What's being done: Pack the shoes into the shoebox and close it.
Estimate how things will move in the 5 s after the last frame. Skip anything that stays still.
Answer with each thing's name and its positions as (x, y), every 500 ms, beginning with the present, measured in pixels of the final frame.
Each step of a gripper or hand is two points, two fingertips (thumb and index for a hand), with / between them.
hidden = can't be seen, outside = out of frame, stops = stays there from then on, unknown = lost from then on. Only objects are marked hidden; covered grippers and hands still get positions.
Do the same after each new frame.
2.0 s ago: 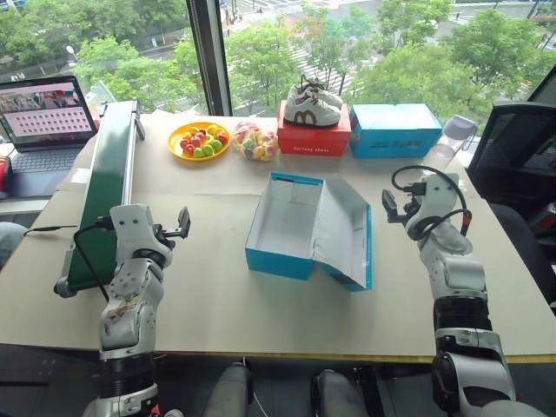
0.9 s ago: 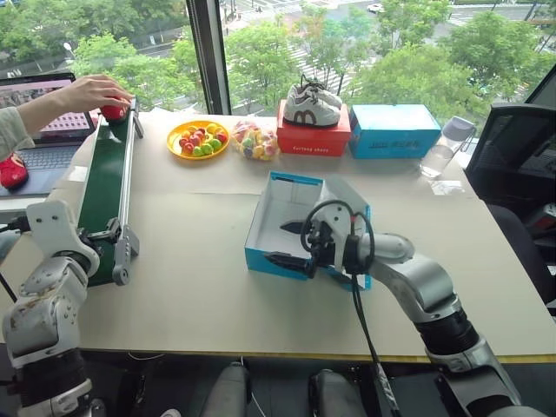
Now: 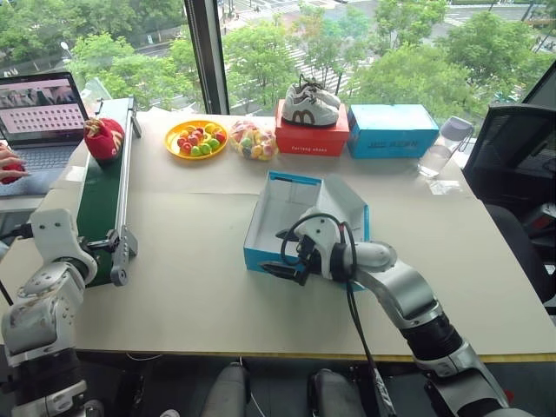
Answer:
red shoe: (104, 140) (99, 164) (93, 195) (105, 211) (181, 169) (225, 170) (239, 174) (253, 174) (277, 171) (287, 197) (296, 223)
left gripper: (71, 231)/(114, 230) (71, 232)/(114, 231) (72, 233)/(113, 233) (92, 227)/(124, 232) (176, 183)/(200, 187) (221, 187)/(243, 191) (235, 192)/(257, 195) (243, 198)/(266, 204) (237, 212)/(268, 226) (225, 213)/(257, 228) (213, 214)/(246, 229)
right gripper: (259, 264)/(275, 235) (261, 262)/(278, 233) (262, 261)/(278, 232) (263, 246)/(279, 220) (267, 171)/(279, 166) (262, 172)/(275, 169) (259, 175)/(273, 172) (263, 175)/(276, 172) (286, 171)/(294, 167) (291, 197)/(298, 191) (295, 223)/(301, 215)

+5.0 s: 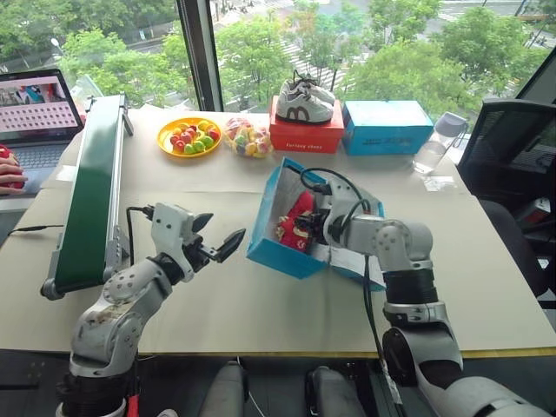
red shoe: (296, 223) (290, 226) stops
red shoe: (7, 169) (51, 119) (98, 98) (99, 117) (95, 138) (89, 163) (84, 197) (81, 221) (89, 218) (102, 196) (216, 169)
blue shoebox with hinged lid: (313, 224) (304, 226) (297, 228) stops
left gripper: (213, 214)/(246, 229) (113, 211)/(151, 214) (62, 219)/(103, 215) (69, 227)/(109, 224) (74, 230)/(114, 228) (68, 228)/(111, 226) (58, 226)/(102, 225) (63, 227)/(100, 226) (74, 222)/(97, 222) (84, 203)/(104, 202) (199, 179)/(214, 177)
right gripper: (295, 223)/(301, 215) (264, 210)/(275, 196) (240, 254)/(251, 226) (231, 261)/(247, 222) (235, 259)/(252, 223) (240, 260)/(255, 223) (243, 260)/(256, 224) (243, 261)/(256, 224) (244, 248)/(260, 217) (245, 213)/(269, 198) (254, 192)/(264, 183)
human hand: (12, 159)/(23, 170) (52, 123)/(67, 117) (76, 117)/(94, 107) (1, 183)/(3, 175) outside outside outside outside outside outside outside

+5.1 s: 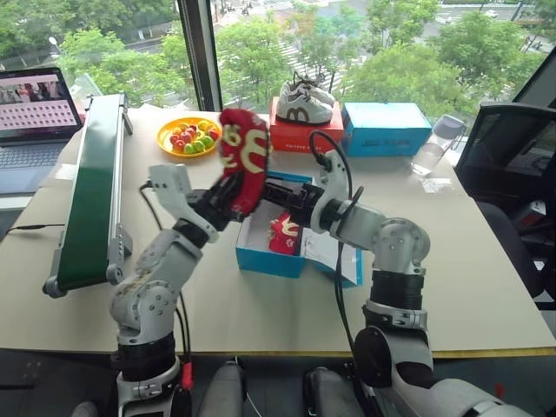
red shoe: (243, 163) (253, 171) (236, 189) (252, 190) (258, 189) (257, 188) (262, 181) (259, 191) (256, 202) (259, 199) (267, 208)
left gripper: (228, 174)/(241, 172) (236, 181)/(248, 181) (220, 194)/(232, 196) (236, 196)/(249, 198) (243, 195)/(256, 196) (242, 194)/(256, 197) (241, 195)/(261, 201) (232, 205)/(250, 215) (222, 216)/(239, 229) stops
right gripper: (256, 189)/(262, 181) (263, 185)/(269, 178) (264, 182)/(271, 177) (264, 185)/(271, 181) (260, 186)/(270, 182) (263, 187)/(273, 183) (268, 181)/(278, 177) (266, 189)/(275, 181) (264, 198)/(273, 185) (266, 193)/(273, 183) (273, 202)/(279, 191)

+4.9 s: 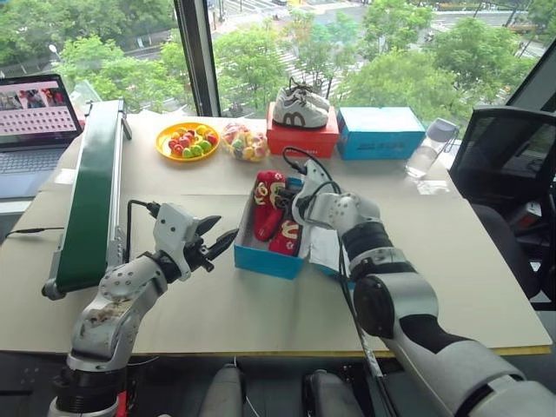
red shoe: (268, 205) (259, 219) (257, 216) (256, 216) (254, 216) (252, 217) (249, 218) (255, 216) (256, 215) (252, 214) (248, 214)
left gripper: (222, 216)/(239, 229) (220, 216)/(237, 229) (224, 215)/(242, 229) (226, 215)/(243, 229) (227, 215)/(244, 229) (225, 216)/(243, 229) (223, 220)/(241, 232) (206, 225)/(222, 239) (197, 226)/(213, 241) (202, 222)/(218, 236) (207, 217)/(222, 232)
right gripper: (275, 199)/(281, 190) (265, 215)/(269, 193) (244, 232)/(258, 192) (244, 211)/(257, 186) (242, 191)/(250, 187) (241, 213)/(242, 188) (236, 219)/(238, 190) (297, 222)/(305, 209) (341, 251)/(353, 247) (351, 245)/(369, 238) (360, 239)/(384, 228)

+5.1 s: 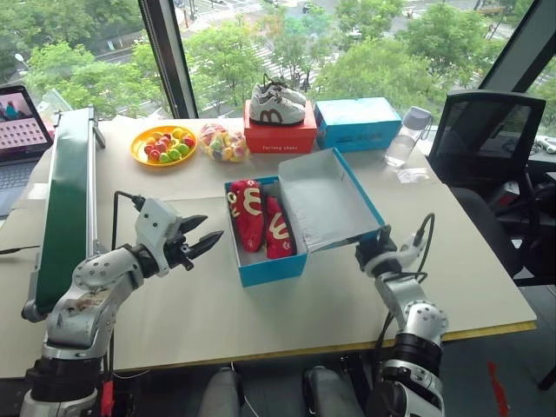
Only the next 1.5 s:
blue shoebox with hinged lid: (300, 218) (272, 225) (267, 228) (267, 231)
left gripper: (208, 216)/(223, 231) (176, 226)/(194, 239) (179, 231)/(196, 244) (181, 229)/(200, 242)
right gripper: (362, 238)/(387, 226) (270, 212)/(285, 208) (248, 208)/(258, 204) (249, 220)/(254, 205)

